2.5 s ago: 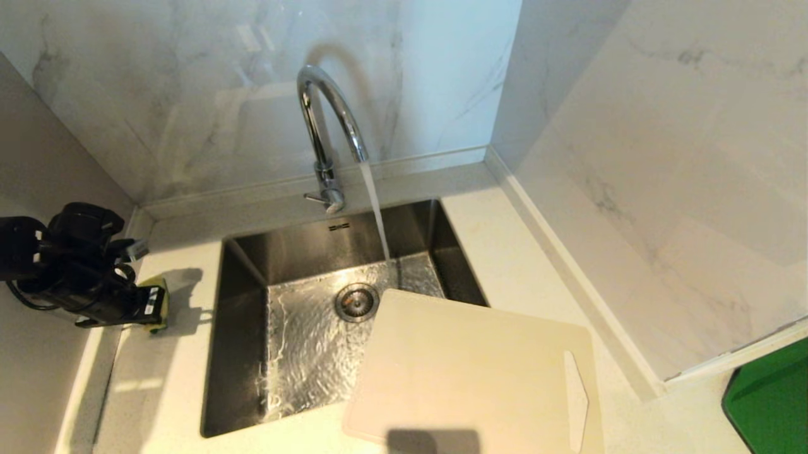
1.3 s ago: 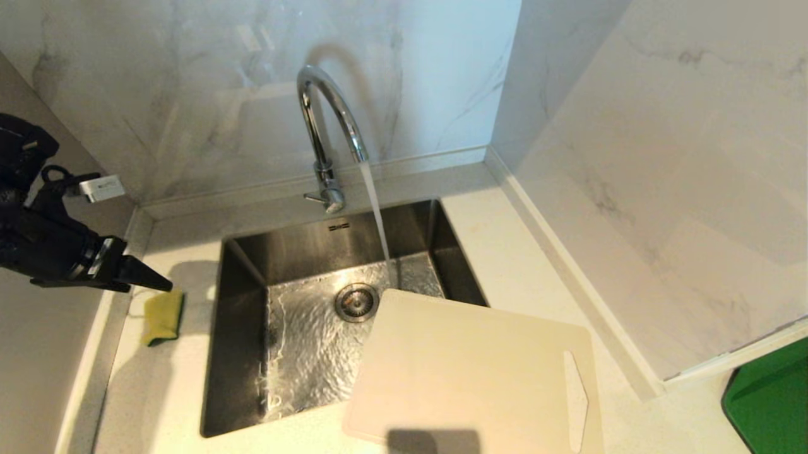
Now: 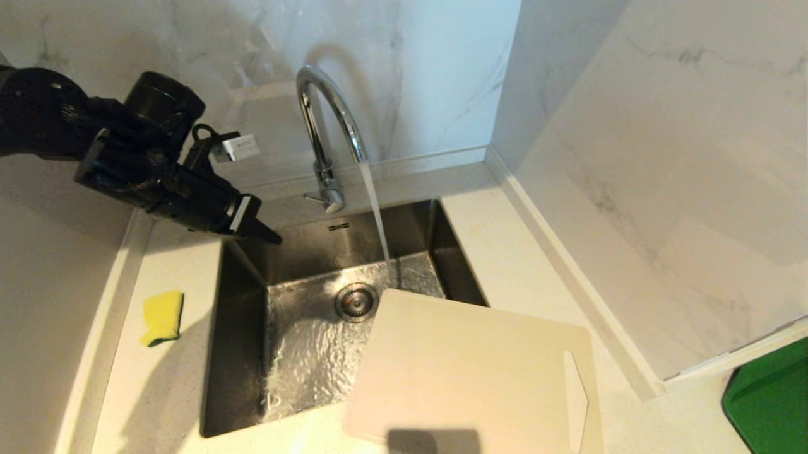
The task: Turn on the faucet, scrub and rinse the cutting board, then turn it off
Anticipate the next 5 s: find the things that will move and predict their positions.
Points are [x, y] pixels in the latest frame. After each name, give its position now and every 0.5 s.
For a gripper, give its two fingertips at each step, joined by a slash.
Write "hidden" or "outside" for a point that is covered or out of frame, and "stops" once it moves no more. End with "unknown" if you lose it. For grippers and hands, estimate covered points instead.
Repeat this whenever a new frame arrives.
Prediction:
robot's left gripper: [277, 246]/[278, 246] [300, 245]/[301, 245] [310, 229]/[310, 229] [306, 222]/[306, 222] [307, 211]/[307, 211] [305, 207]/[306, 207] [305, 203]/[306, 202] [306, 196]/[307, 196] stops

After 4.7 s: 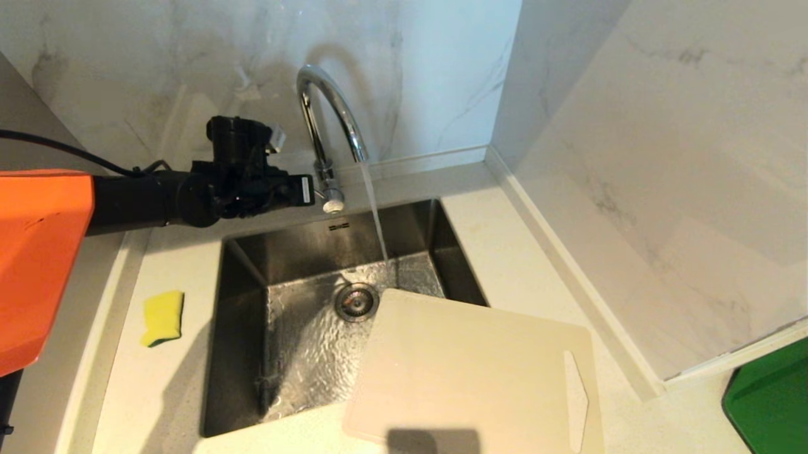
robot's left gripper: [305, 195]/[306, 195] [307, 192]/[308, 192] [306, 192]/[307, 192] [304, 185]/[305, 185] [302, 180]/[302, 180] [269, 205]/[270, 205] [184, 207]/[185, 207] [104, 208]/[106, 208] [79, 277]/[81, 277] [26, 411]/[27, 411] outside

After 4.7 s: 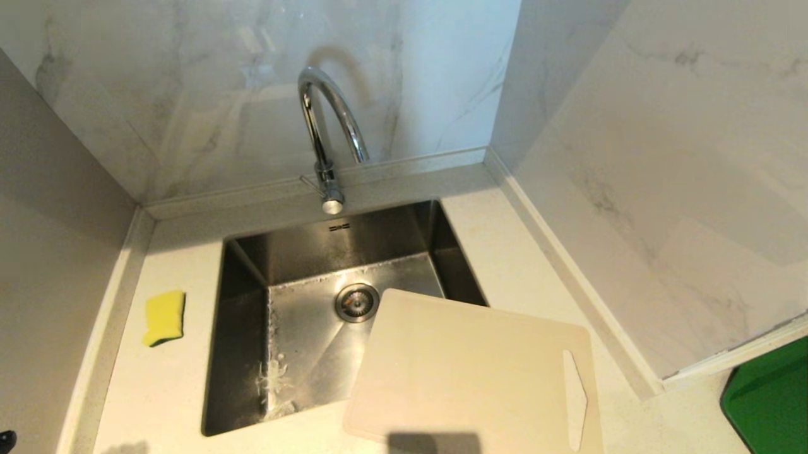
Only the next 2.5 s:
robot's left gripper: [16, 440]/[17, 440] outside outside outside stops

